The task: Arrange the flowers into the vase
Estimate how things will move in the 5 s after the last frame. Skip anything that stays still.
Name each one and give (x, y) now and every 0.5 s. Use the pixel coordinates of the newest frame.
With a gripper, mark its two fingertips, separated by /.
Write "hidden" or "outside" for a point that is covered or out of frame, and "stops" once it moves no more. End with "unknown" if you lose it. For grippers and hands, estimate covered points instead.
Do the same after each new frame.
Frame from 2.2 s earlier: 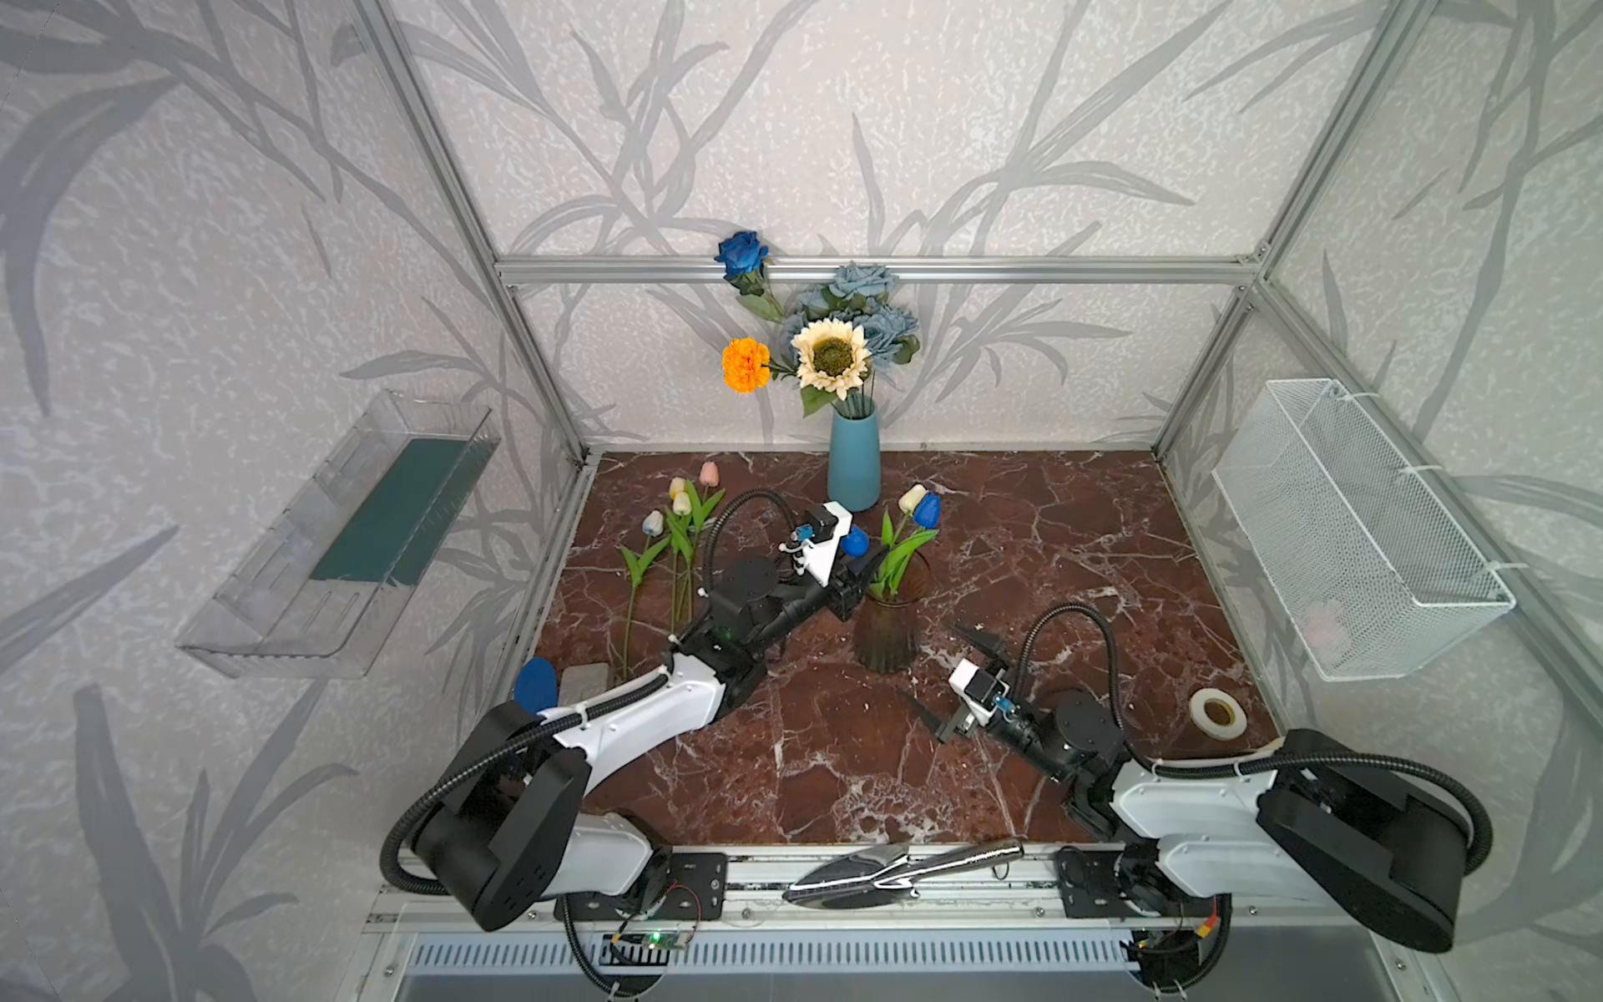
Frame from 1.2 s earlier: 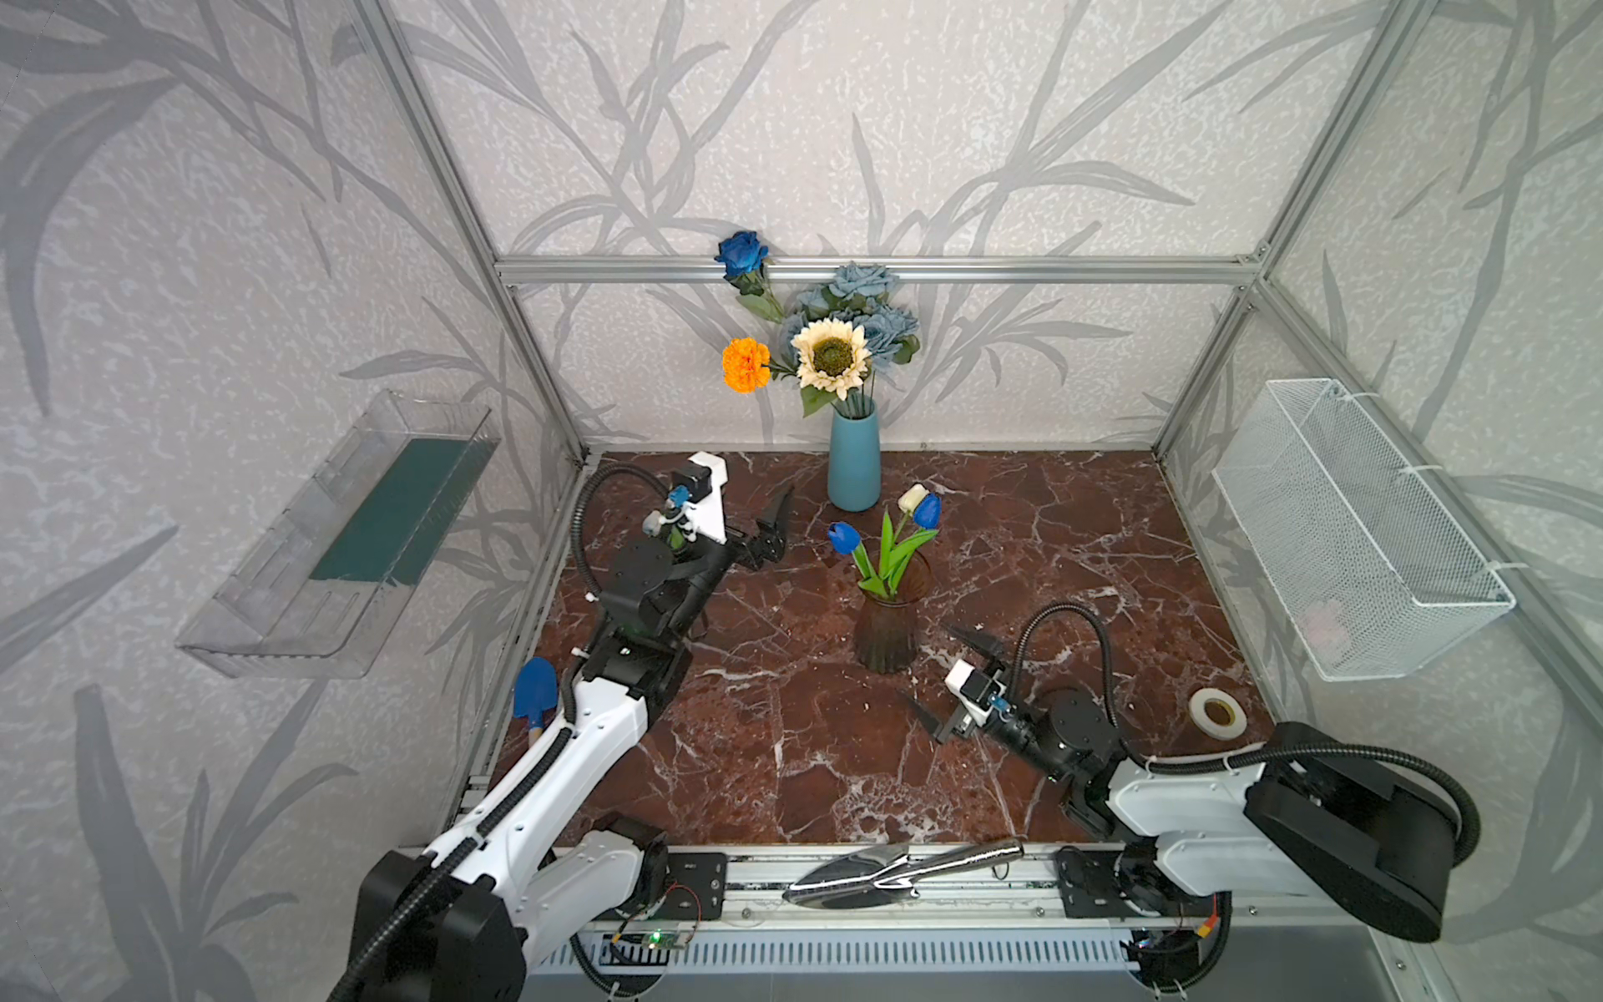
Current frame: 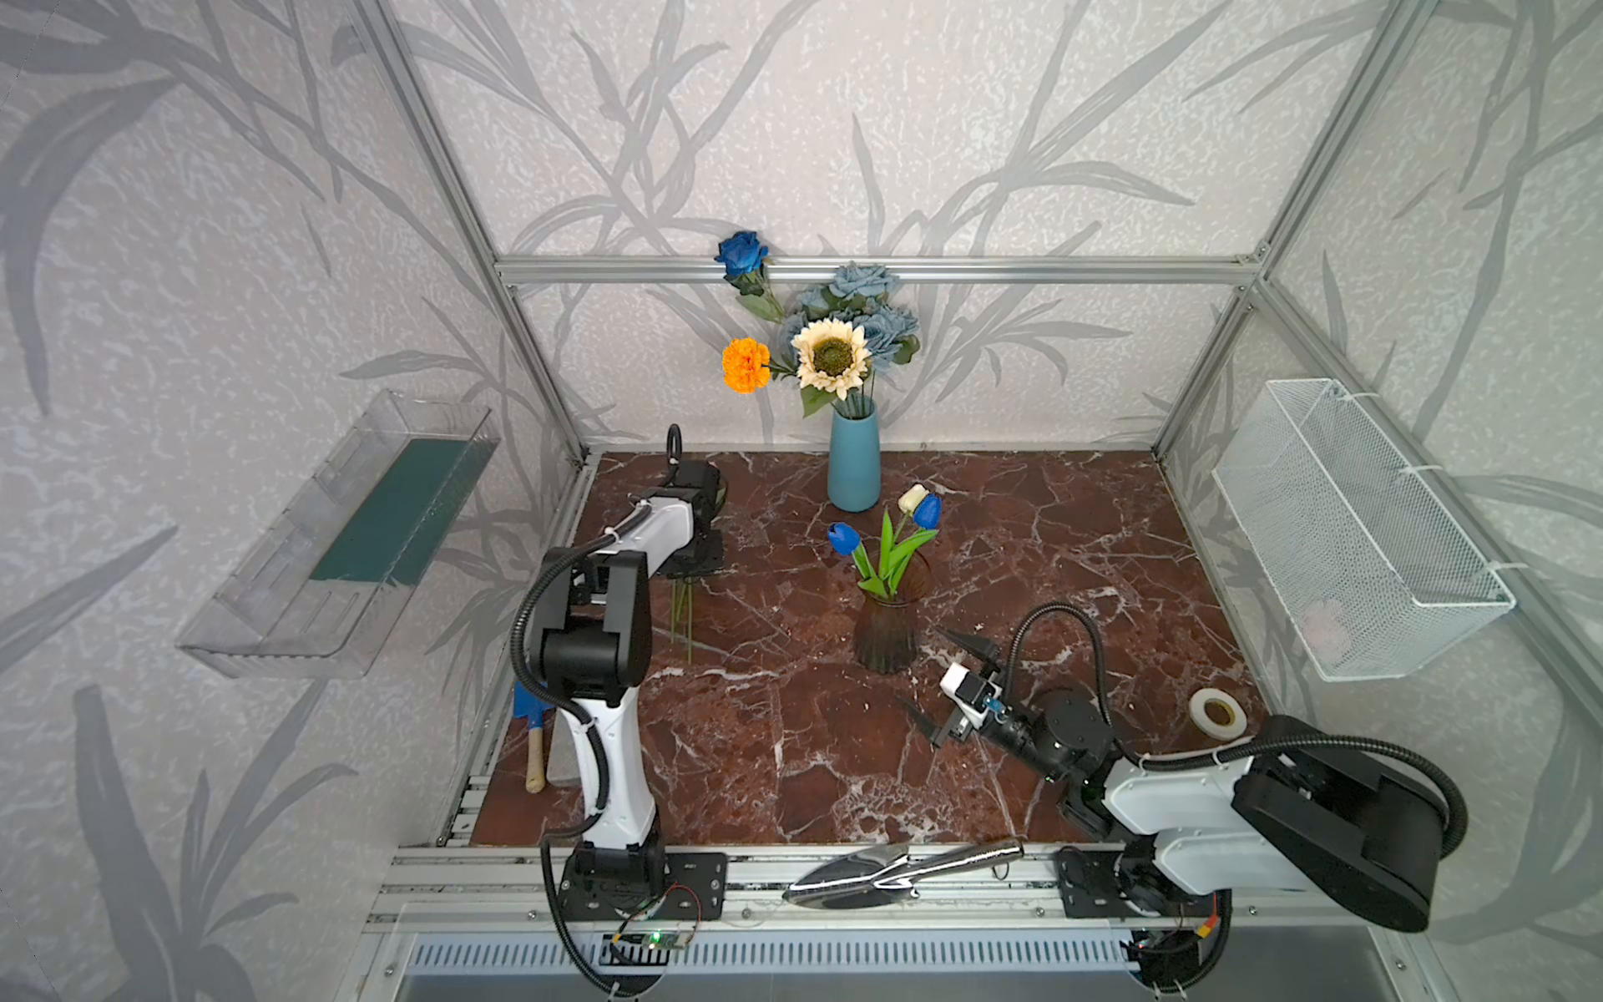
white tulip: (686, 556) (686, 556) (687, 554) (689, 536) (716, 492) (770, 451) (869, 455) (894, 478) (897, 519) (904, 571) (904, 571)
left gripper: (681, 559)/(711, 559) (686, 562)/(702, 562) (688, 560)/(695, 560) (689, 549)/(696, 549) (721, 518)/(728, 518) (777, 483)/(784, 484) (873, 483)/(878, 488) (894, 500)/(899, 505) (888, 517)/(899, 526) (872, 521)/(899, 539) (758, 512)/(790, 530)

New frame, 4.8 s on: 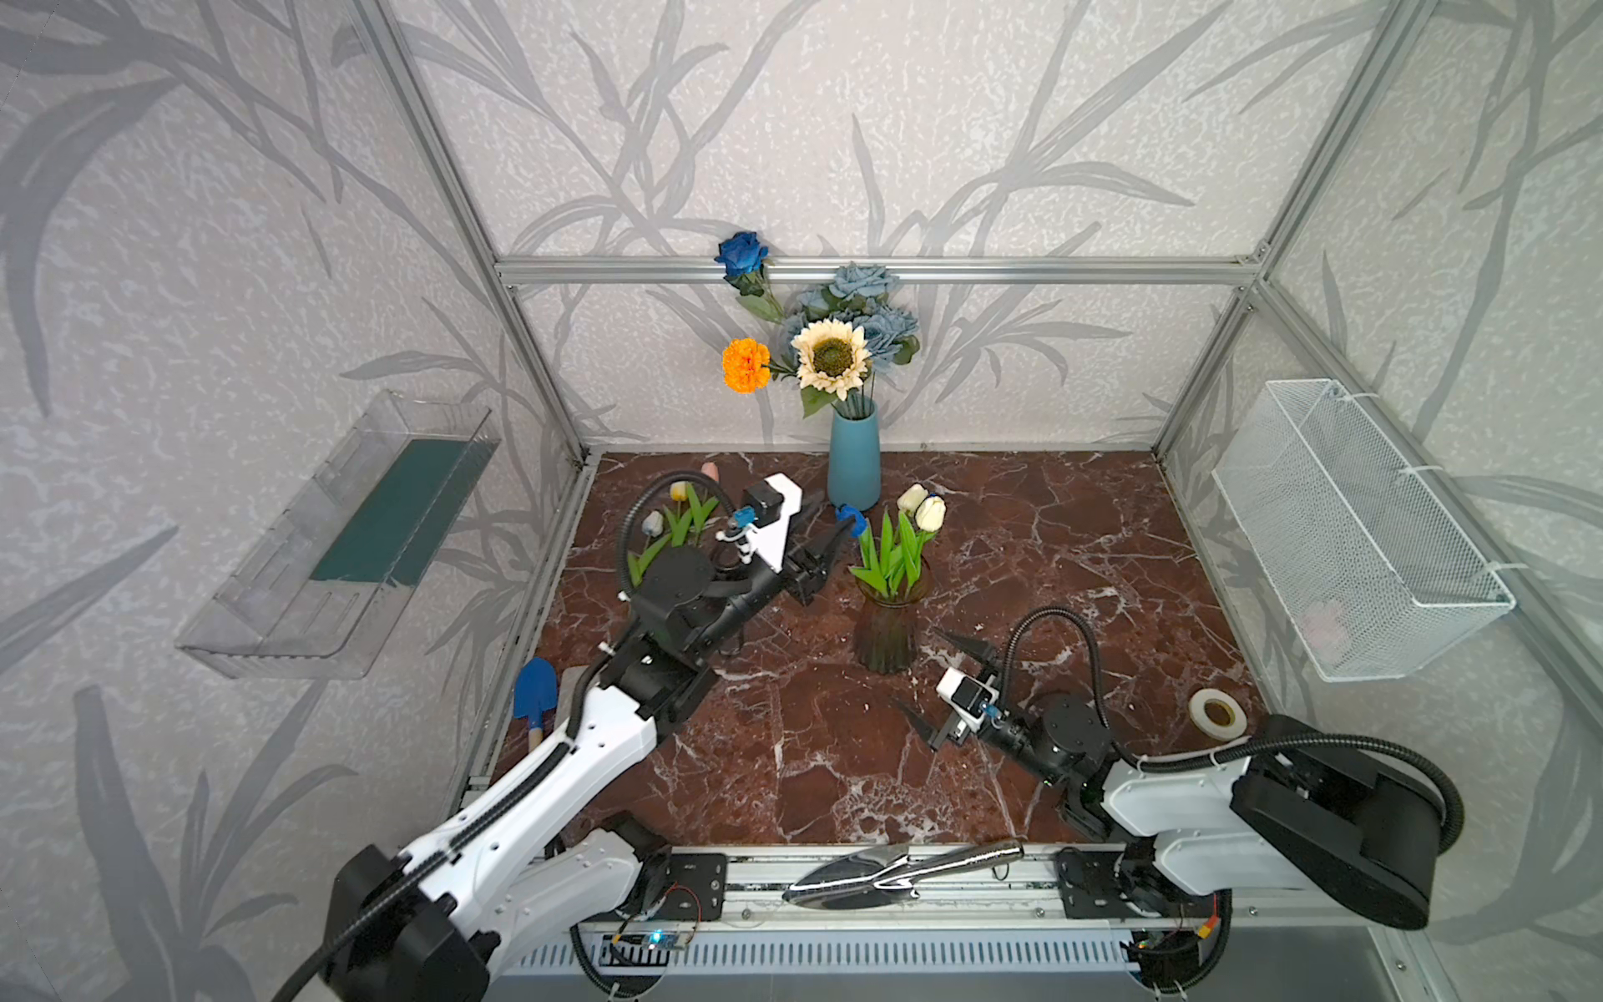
white tulip: (641, 586) (641, 586) (641, 586) (641, 586) (640, 584) (655, 559) (750, 488) (831, 495) (877, 495) (888, 522) (892, 557)
left gripper: (824, 501)/(852, 526) (659, 528)/(697, 536) (612, 554)/(654, 557) (617, 571)/(653, 571) (629, 575)/(647, 575) (651, 560)/(661, 560) (751, 507)/(759, 507) (832, 510)/(837, 514) (877, 506)/(882, 511) (882, 512)/(895, 522) (880, 522)/(902, 539)
right gripper: (942, 634)/(892, 704) (942, 634)/(892, 704) (942, 636)/(892, 706) (938, 638)/(890, 708) (936, 639)/(889, 709) (934, 639)/(889, 709) (932, 641)/(887, 711) (932, 643)/(887, 713) (942, 634)/(893, 704) (955, 627)/(901, 690) (969, 622)/(909, 675)

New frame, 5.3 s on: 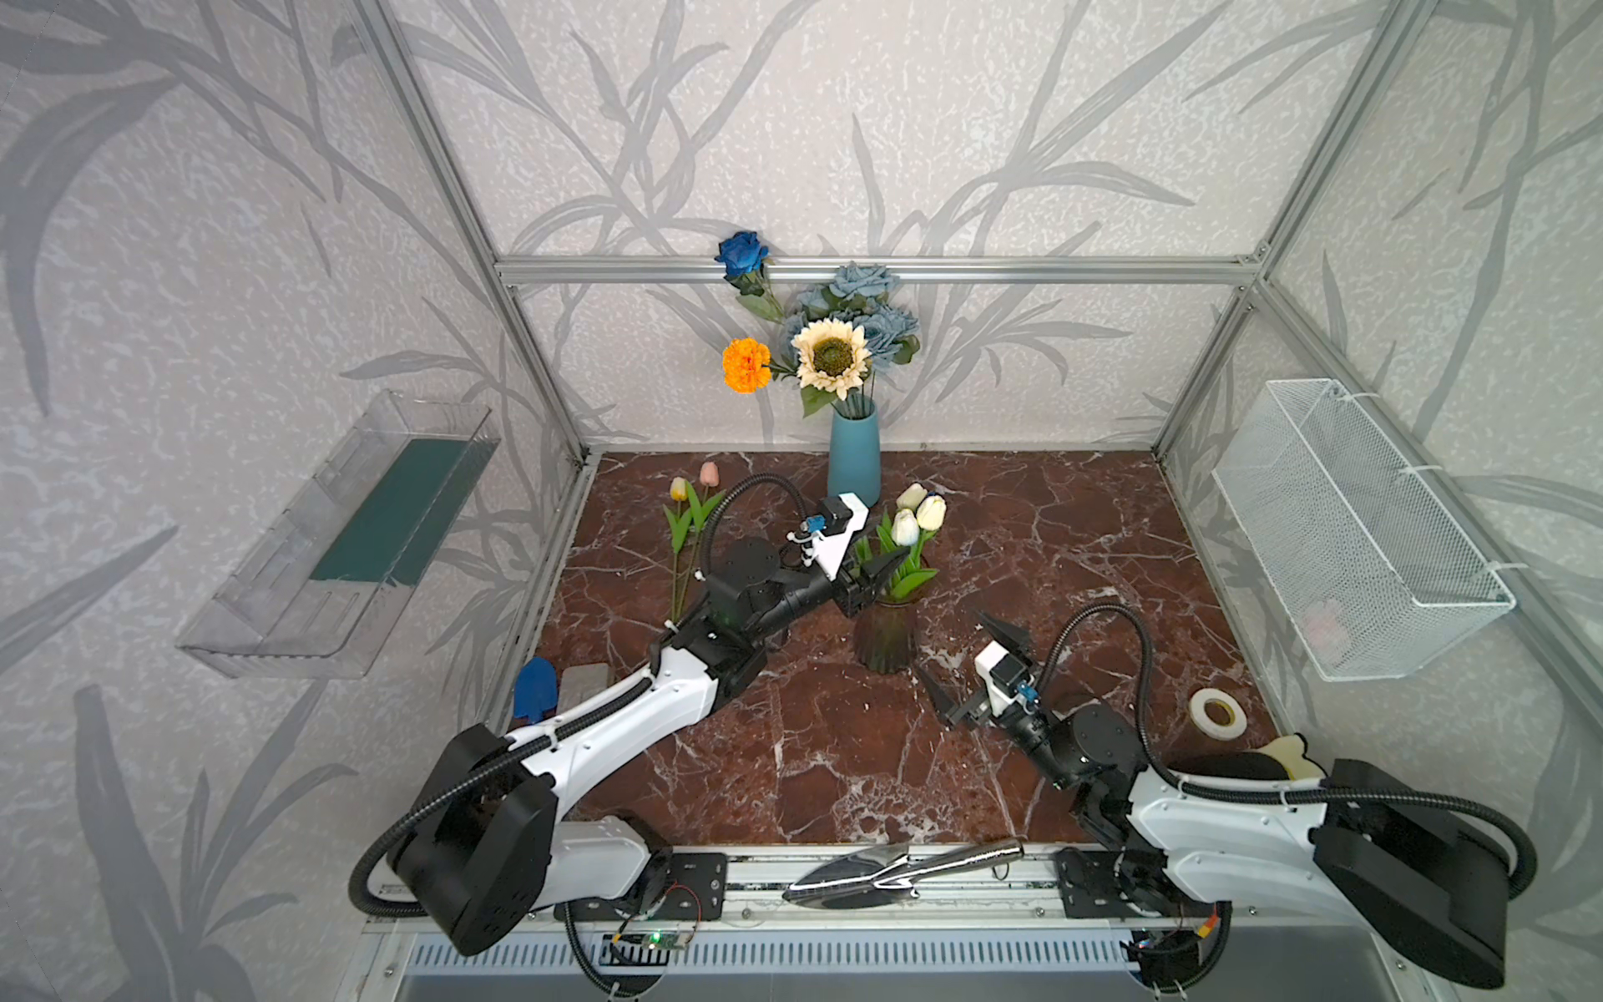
blue tulip: (869, 574) (807, 574) (781, 601) (781, 646) (781, 646) (784, 646) (761, 649) (804, 580) (847, 511) (882, 464) (882, 504)
left gripper: (879, 529)/(907, 549) (799, 512)/(832, 527) (748, 530)/(787, 538) (716, 571)/(764, 571) (764, 666)/(804, 644) (776, 664)/(806, 644) (759, 659)/(769, 654) (802, 600)/(810, 598) (845, 541)/(851, 543) (879, 499)/(884, 504) (876, 525)/(882, 530)
right gripper: (977, 619)/(914, 666) (954, 608)/(902, 665) (935, 616)/(891, 683) (919, 636)/(882, 714) (939, 641)/(894, 714) (939, 641)/(894, 714) (932, 644)/(887, 711) stops

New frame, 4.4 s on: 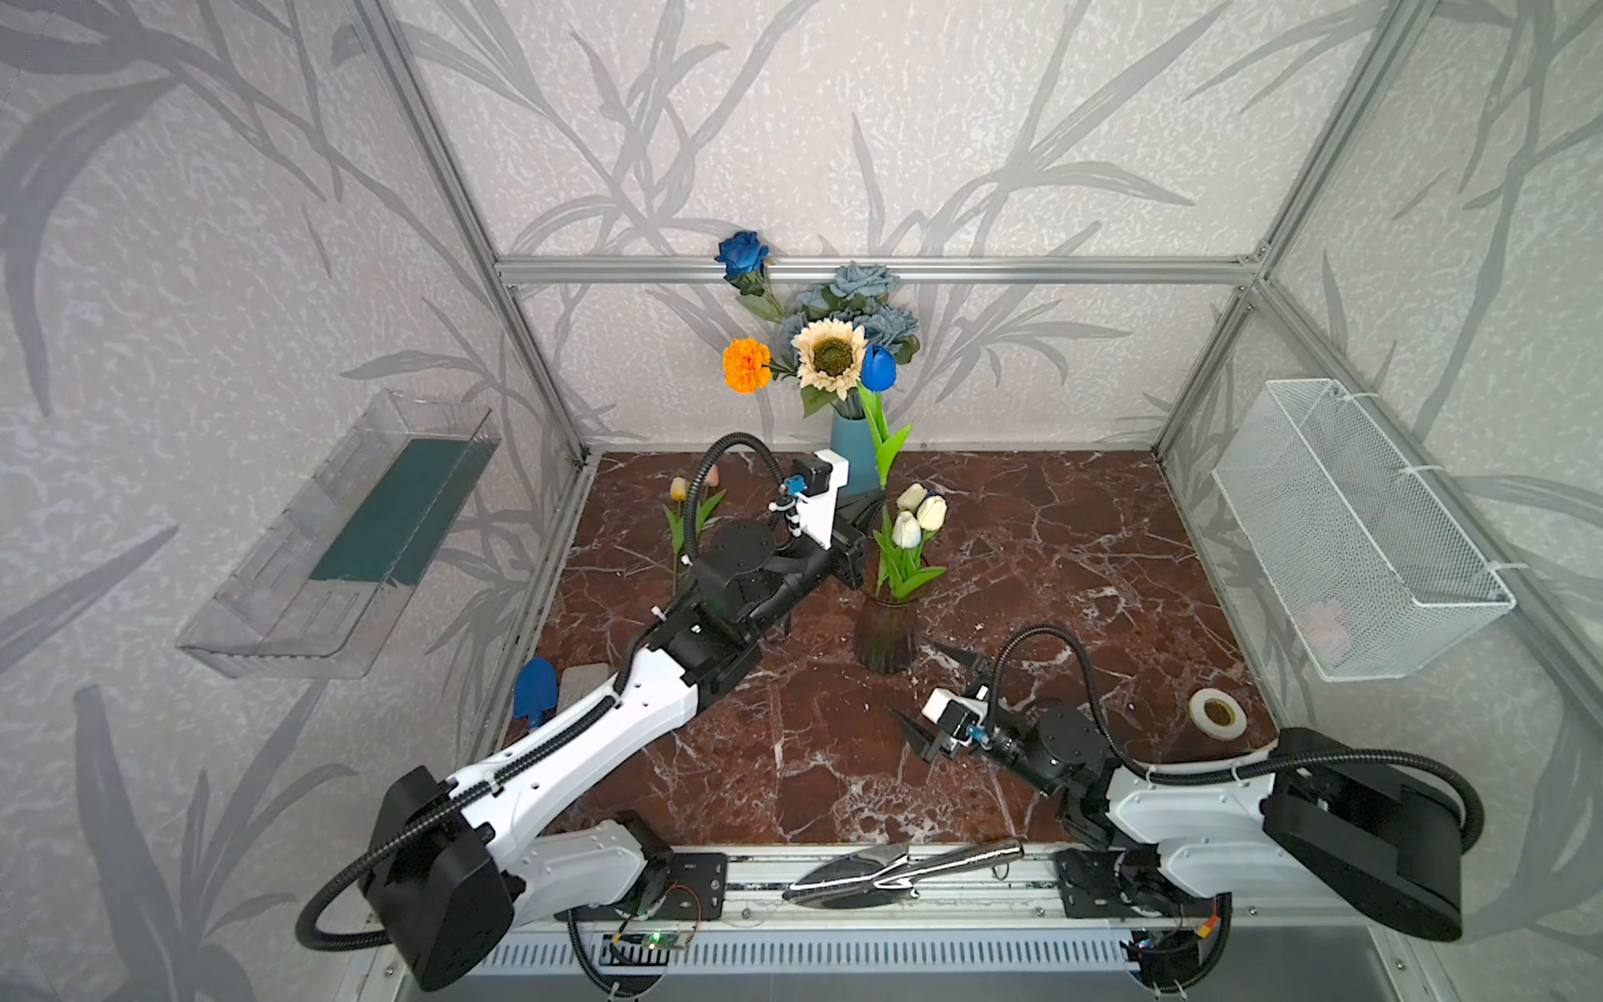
blue tulip: (882, 456) (882, 496) (880, 539) (874, 579) stops
yellow tulip: (679, 549) (679, 549) (679, 549) (679, 549) (679, 549) (679, 549) (679, 549) (677, 549) (659, 517) (692, 491) (771, 488)
left gripper: (879, 493)/(884, 498) (876, 520)/(883, 525) (869, 546)/(880, 552) (835, 568)/(861, 572) (750, 569)/(786, 561) (648, 546)/(692, 546) (655, 565)/(693, 565) (665, 569)/(685, 569) (665, 549)/(673, 549) (702, 538)/(709, 538) (773, 539)/(780, 540)
right gripper: (927, 644)/(884, 709) (924, 644)/(881, 709) (921, 644)/(878, 708) (919, 644)/(875, 706) (922, 641)/(878, 706) (936, 620)/(888, 686) (950, 572)/(904, 603) (945, 566)/(904, 600) (954, 573)/(912, 605) (956, 574)/(911, 614) (952, 577)/(906, 626)

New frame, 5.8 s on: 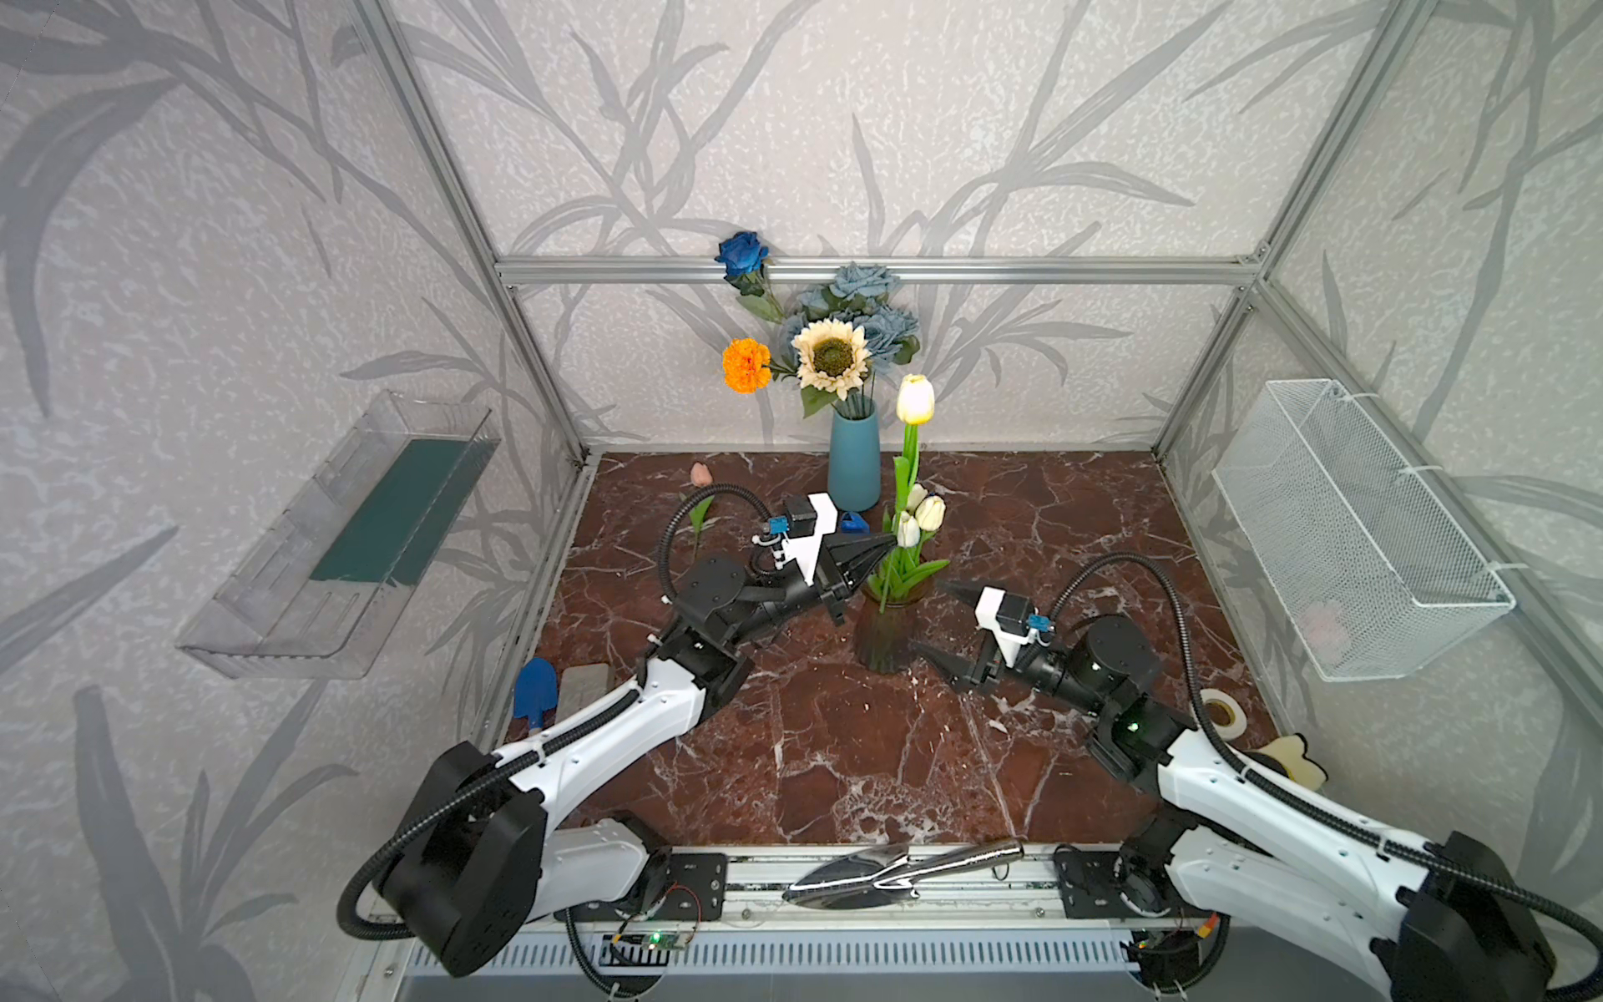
yellow tulip: (904, 488) (907, 476) (904, 506) (882, 571) stops
pink tulip: (694, 536) (694, 536) (694, 536) (694, 536) (694, 536) (694, 536) (694, 536) (694, 536) (694, 535) (692, 530) (708, 503)
left gripper: (892, 539)/(897, 544) (897, 516)/(902, 521) (892, 541)/(897, 546) (859, 549)/(882, 566) (782, 552)/(819, 564) (668, 545)/(702, 538) (676, 551)/(719, 549) (675, 554)/(714, 554) (689, 556)/(701, 556) (692, 556)/(701, 556) (717, 539)/(725, 539)

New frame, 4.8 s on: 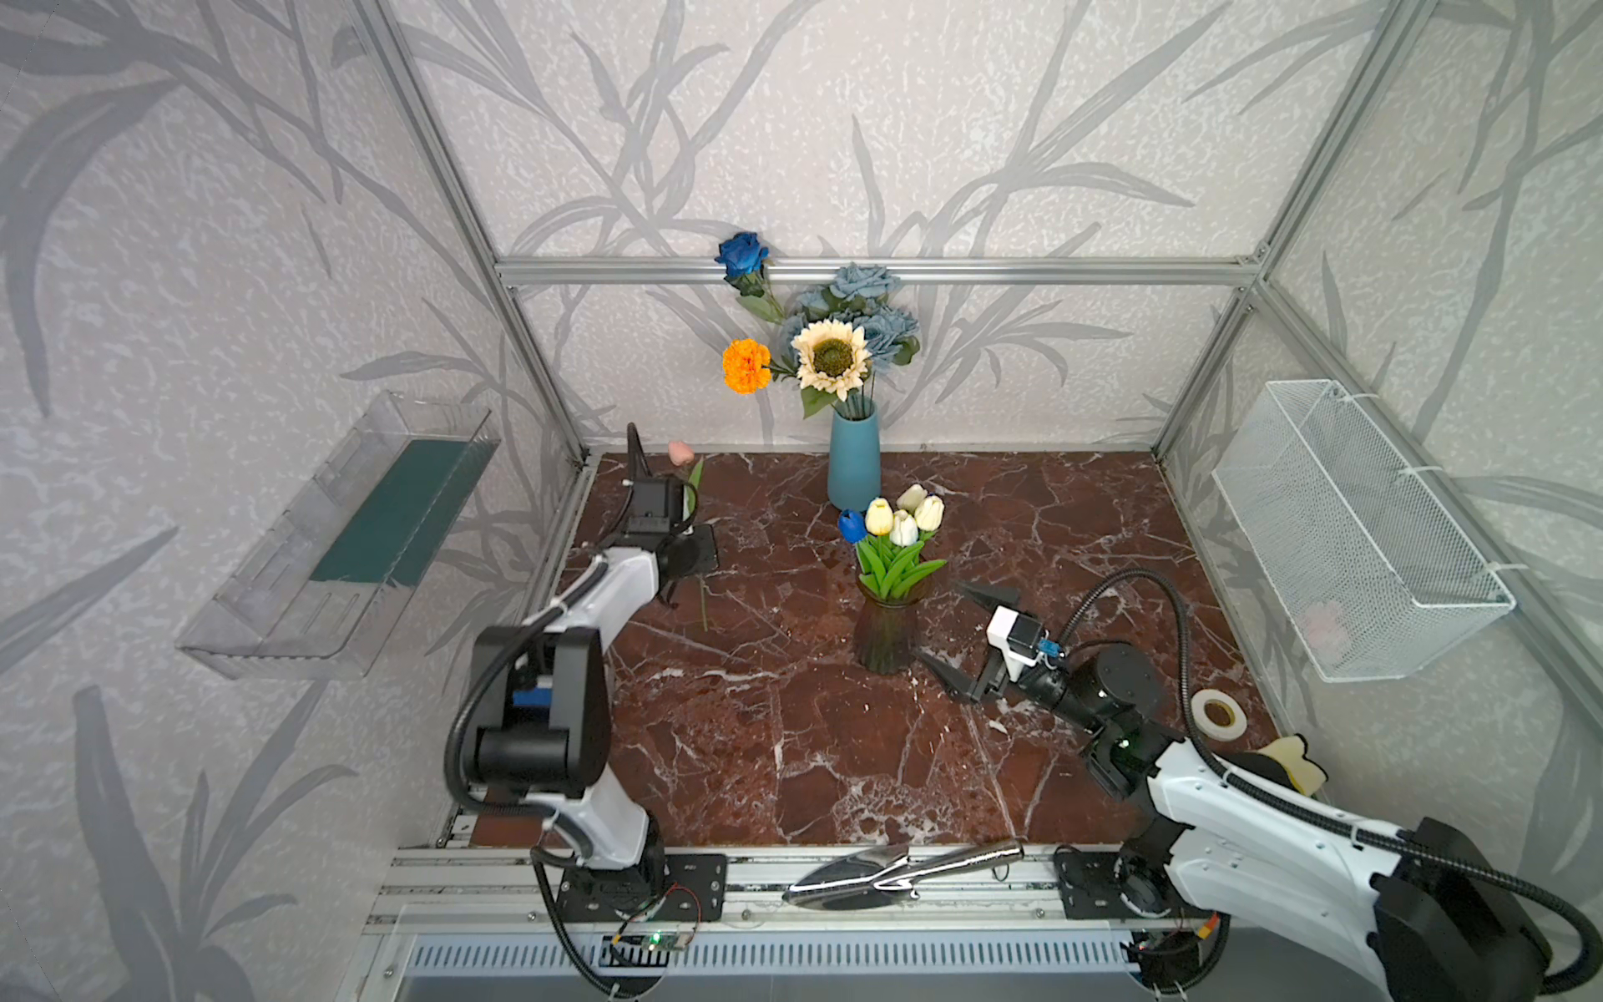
pink tulip: (691, 526) (733, 489) (774, 495) (799, 511) (801, 514) (837, 504) (903, 487) (906, 516) (898, 571) (882, 591) (882, 591)
left gripper: (694, 556)/(701, 556) (748, 535)/(755, 537) (788, 553)/(794, 558) (806, 572)/(811, 577) (806, 570)/(815, 581) (796, 563)/(817, 585) (786, 557)/(819, 588) (787, 556)/(824, 589) (790, 560)/(825, 592) (792, 577)/(829, 607) (792, 586)/(829, 616)
right gripper: (957, 584)/(914, 651) (887, 571)/(857, 632) (834, 539)/(821, 583) (809, 541)/(796, 569) (805, 549)/(799, 559) (835, 535)/(831, 543) (893, 511)/(890, 518) (896, 529)/(893, 536) (903, 576)/(892, 590) (944, 574)/(910, 615) (927, 601)/(894, 651)

